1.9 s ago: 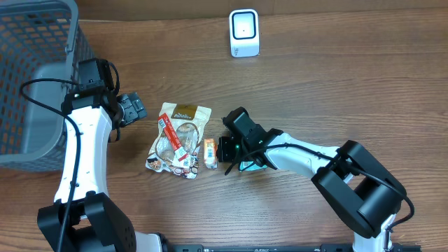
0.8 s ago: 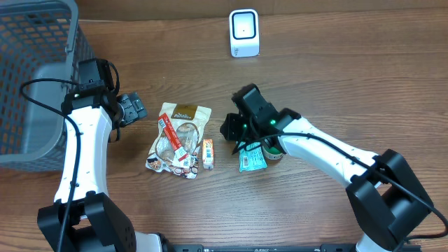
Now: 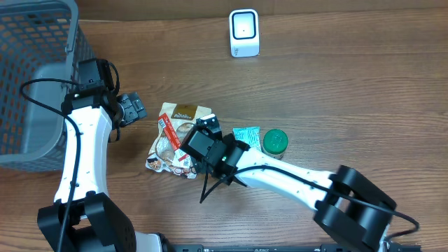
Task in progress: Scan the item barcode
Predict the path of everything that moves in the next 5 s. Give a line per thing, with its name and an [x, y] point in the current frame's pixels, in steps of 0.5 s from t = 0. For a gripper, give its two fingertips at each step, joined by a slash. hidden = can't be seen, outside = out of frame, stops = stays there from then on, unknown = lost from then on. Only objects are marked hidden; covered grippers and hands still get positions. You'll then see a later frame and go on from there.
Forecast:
robot's right gripper: [199, 155]/[223, 145] [199, 155]/[219, 147] [209, 158]/[210, 157] [201, 154]/[218, 147] [201, 149]/[218, 143] [203, 143]/[218, 138] [210, 145]/[220, 142] [216, 143]/[223, 141] stops

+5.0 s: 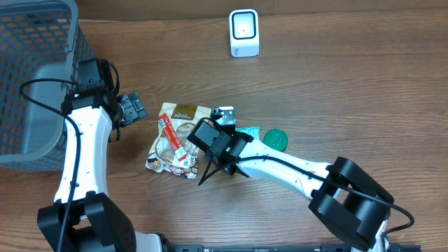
jar with green lid: [275, 144] [275, 144] [275, 144] [275, 144] [275, 144] [275, 144] [275, 143] [280, 139] [281, 137] stops
robot's right gripper: [217, 141]/[226, 140] [212, 141]/[231, 140] [217, 123]/[245, 119] [265, 118]/[300, 120] [262, 139]/[293, 140] [261, 142]/[286, 142] [264, 140]/[286, 138] [268, 134]/[302, 129] [270, 137]/[295, 137] [266, 137]/[295, 134] [263, 137]/[296, 133]

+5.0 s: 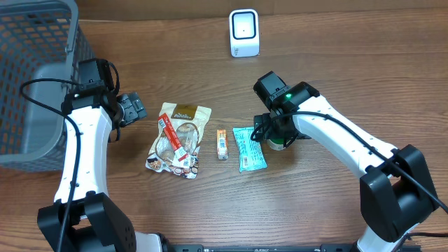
robot's right gripper: [263, 137]/[296, 133] [263, 136]/[294, 132] [264, 142]/[292, 139] [271, 141]/[293, 139] [269, 137]/[294, 135] [268, 137]/[294, 135] [268, 138]/[295, 135] [270, 141]/[298, 139] [266, 136]/[294, 134] stops

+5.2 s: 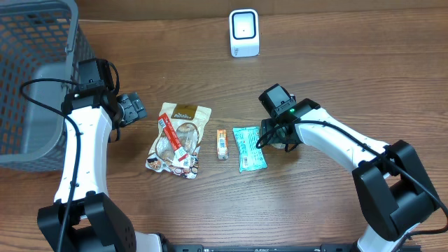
jar with green lid: [281, 135] [282, 136] hidden hidden hidden hidden [235, 10] [236, 5] [240, 4] [244, 4] [246, 4]
robot's right gripper: [268, 137]/[293, 135] [270, 137]/[291, 135] [270, 133]/[292, 130] [266, 111]/[288, 108] [264, 76]/[287, 72] [242, 50]/[263, 47] [228, 26]/[248, 22] outside [233, 6]/[252, 5] [237, 3]/[256, 4] [237, 5]/[256, 7]

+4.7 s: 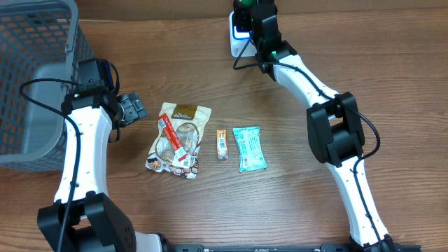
jar with green lid: [246, 4] [247, 4] hidden [377, 60] [381, 94] [385, 129] stops
robot's right gripper: [237, 5]/[256, 6] [237, 4]/[256, 6] outside [344, 27]/[372, 33] [373, 101]/[396, 111] [365, 124]/[396, 140] [369, 103]/[402, 121] [317, 104]/[347, 114] [249, 136]/[270, 132] [245, 140]/[257, 137] [249, 142]/[261, 139]

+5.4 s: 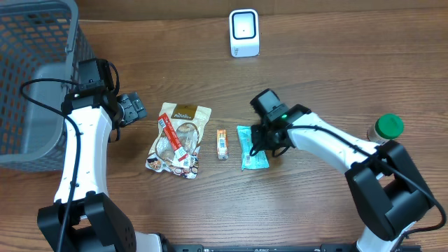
teal packet: [253, 147] [275, 136] [277, 136] [274, 136] [271, 137] [270, 138] [270, 138] [270, 138] [270, 140] [271, 144] [271, 146]
robot's right gripper: [260, 144]/[260, 144] [284, 134]/[290, 135] [278, 131]/[279, 131] [267, 142]/[267, 142] [261, 146]/[261, 146] [258, 149]/[258, 149] [258, 149]/[258, 150] [263, 142]/[268, 143] [273, 147]/[281, 147] [272, 153]/[280, 153] [262, 137]/[284, 136]

